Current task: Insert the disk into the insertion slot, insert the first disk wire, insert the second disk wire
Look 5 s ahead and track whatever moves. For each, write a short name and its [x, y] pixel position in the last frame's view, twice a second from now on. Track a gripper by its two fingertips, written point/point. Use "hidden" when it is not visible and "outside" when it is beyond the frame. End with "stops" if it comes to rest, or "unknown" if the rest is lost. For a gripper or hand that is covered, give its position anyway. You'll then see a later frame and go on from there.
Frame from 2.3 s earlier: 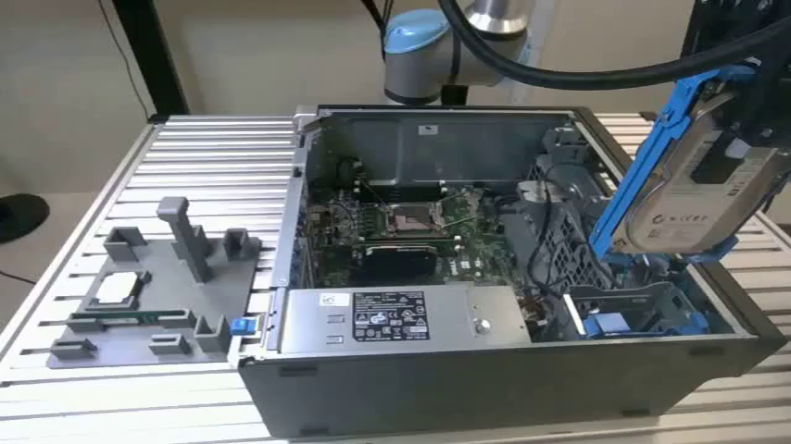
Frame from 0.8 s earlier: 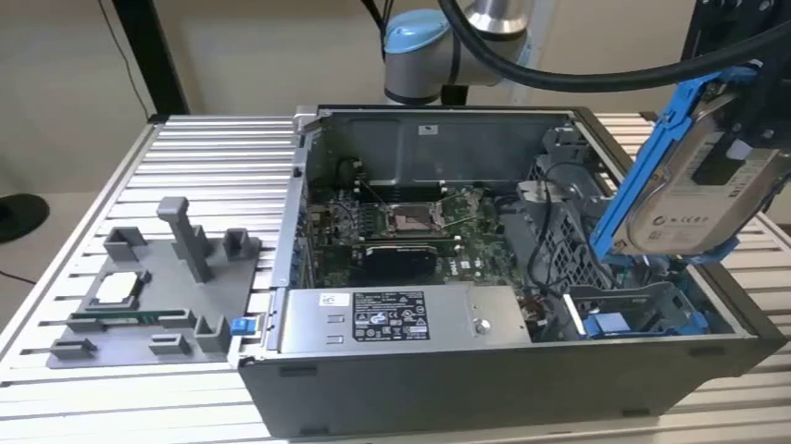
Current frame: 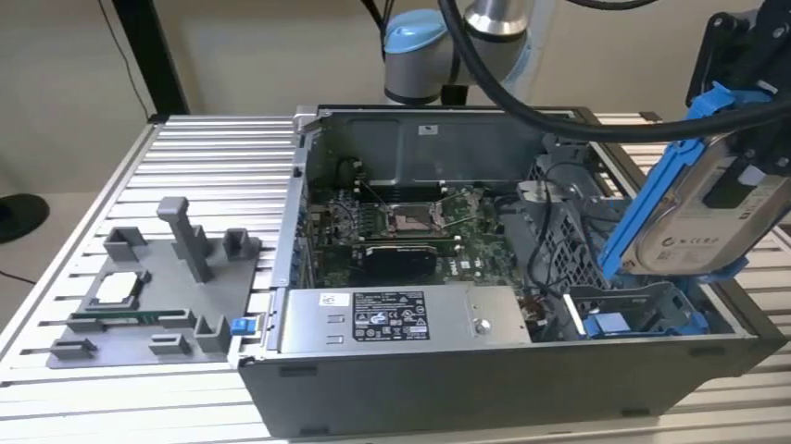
hard disk in blue caddy: [714, 194] [711, 203] [707, 212] [700, 221] [693, 229] [683, 235] [675, 238] [672, 244] [666, 252] [661, 258] [659, 260]
gripper: [705, 190]/[705, 190] [702, 200]/[702, 200] [696, 209]/[696, 209] [689, 218]/[689, 218] [683, 227]/[683, 227] [674, 232]/[674, 232] [664, 230]/[664, 230] [664, 236]/[664, 236] [659, 242]/[659, 242] [654, 249]/[654, 249] [653, 251]/[653, 251]

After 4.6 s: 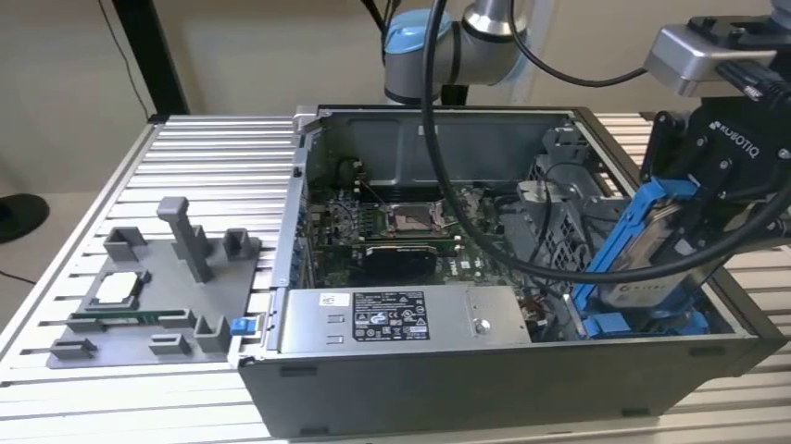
hard disk in blue caddy: [660, 259] [659, 260] [652, 270] [637, 293] [621, 316] [606, 339] stops
gripper: [654, 250]/[654, 250] [653, 251]/[653, 251] [653, 251]/[653, 251] [637, 204]/[692, 281] [647, 187]/[707, 265] [648, 185]/[708, 263] [648, 185]/[709, 263] [648, 185]/[708, 262] [645, 182]/[703, 257] [641, 183]/[699, 256] [639, 186]/[700, 258]

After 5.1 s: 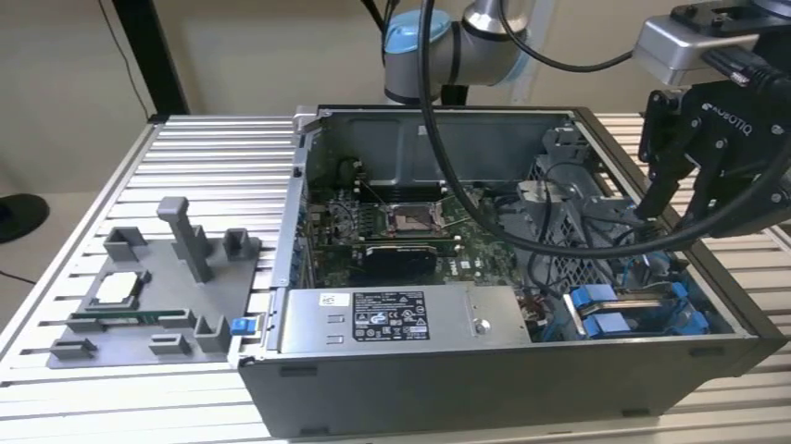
gripper: [638, 187]/[699, 259] [633, 191]/[694, 261] [623, 188]/[682, 256] [619, 187]/[678, 255] [618, 186]/[680, 254] [619, 186]/[683, 254] [620, 187]/[686, 253] [628, 202]/[671, 244] [644, 228]/[644, 228] stops

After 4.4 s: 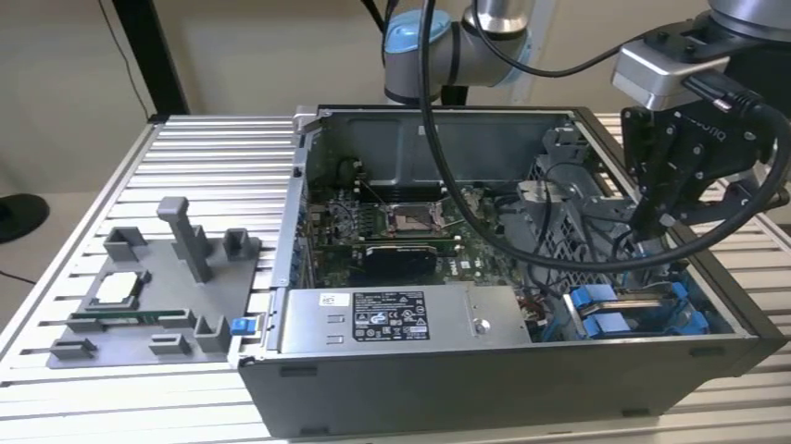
gripper: [645, 229]/[645, 229] [648, 231]/[648, 231] [651, 233]/[651, 233] [657, 236]/[657, 236] [665, 243]/[665, 243] [667, 249]/[667, 249] [663, 253]/[663, 253] [660, 256]/[660, 256] [660, 259]/[660, 259] [660, 262]/[660, 262] [662, 265]/[662, 265]

